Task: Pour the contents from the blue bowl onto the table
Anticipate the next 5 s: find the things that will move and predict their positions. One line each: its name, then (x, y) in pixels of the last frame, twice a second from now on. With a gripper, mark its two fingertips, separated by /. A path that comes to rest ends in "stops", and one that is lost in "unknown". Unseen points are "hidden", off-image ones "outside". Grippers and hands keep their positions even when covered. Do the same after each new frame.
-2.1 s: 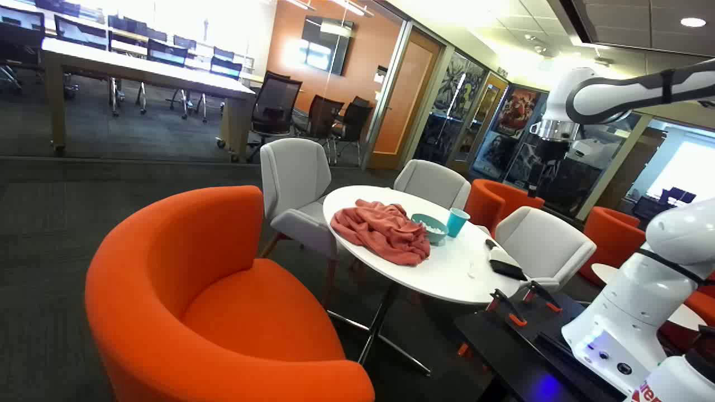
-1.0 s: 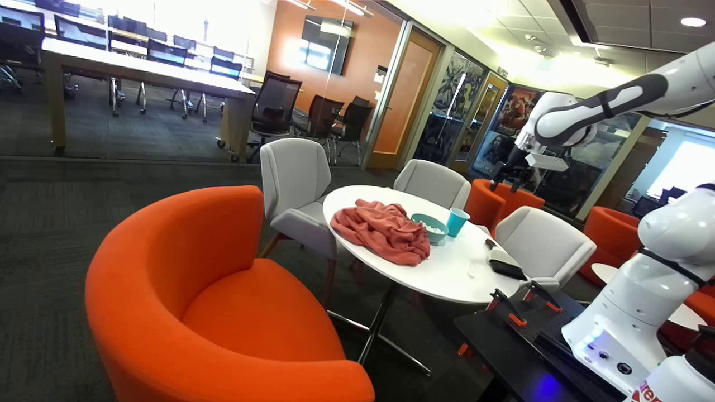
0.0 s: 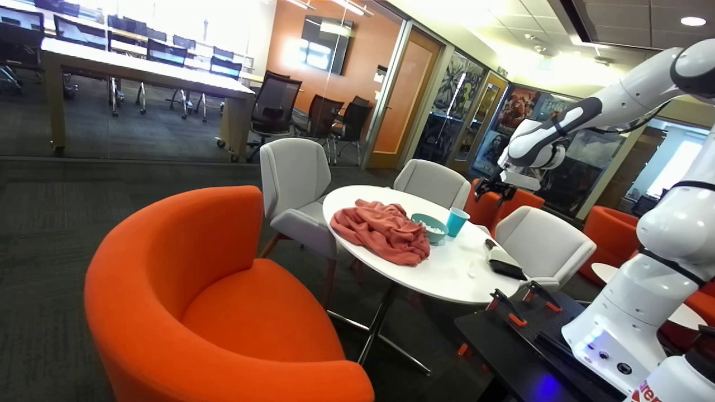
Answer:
teal blue bowl: (428, 229) (428, 229) (428, 229) (428, 229) (428, 229) (428, 228) (431, 221) (456, 217) (484, 224) (494, 229) (499, 227)
small white pieces: (431, 230) (431, 230) (431, 230) (431, 230) (431, 230) (431, 229) (432, 221) (456, 217) (483, 227) (489, 235) (489, 240)
gripper: (495, 206)/(476, 202) (483, 217)/(464, 209) (468, 224)/(450, 214) (463, 233)/(445, 224) (454, 240)/(440, 233) (445, 238)/(441, 236) (446, 226)/(445, 226) (475, 218)/(473, 218) (504, 217)/(503, 217) (507, 217)/(506, 218) (509, 209)/(508, 211)

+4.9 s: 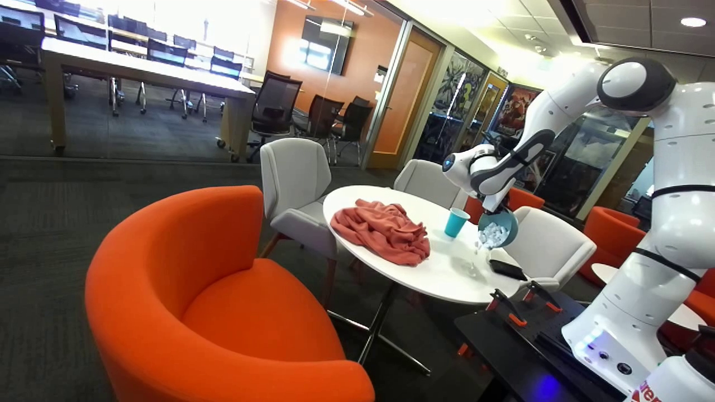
teal blue bowl: (498, 228) (501, 225) (504, 218) (510, 209) (509, 214) (509, 217) (486, 226) (463, 222) (447, 216) (435, 210) (434, 216)
small white pieces: (492, 237) (482, 248) (476, 255) stops
gripper: (509, 211)/(508, 212) (508, 208)/(507, 210) (506, 200)/(506, 202) (509, 190)/(509, 191) (512, 195)/(511, 196) (520, 201)/(519, 202) (506, 215)/(504, 216) (481, 216)/(479, 217) (461, 210)/(460, 210) (449, 210)/(447, 209) (451, 225)/(449, 225)

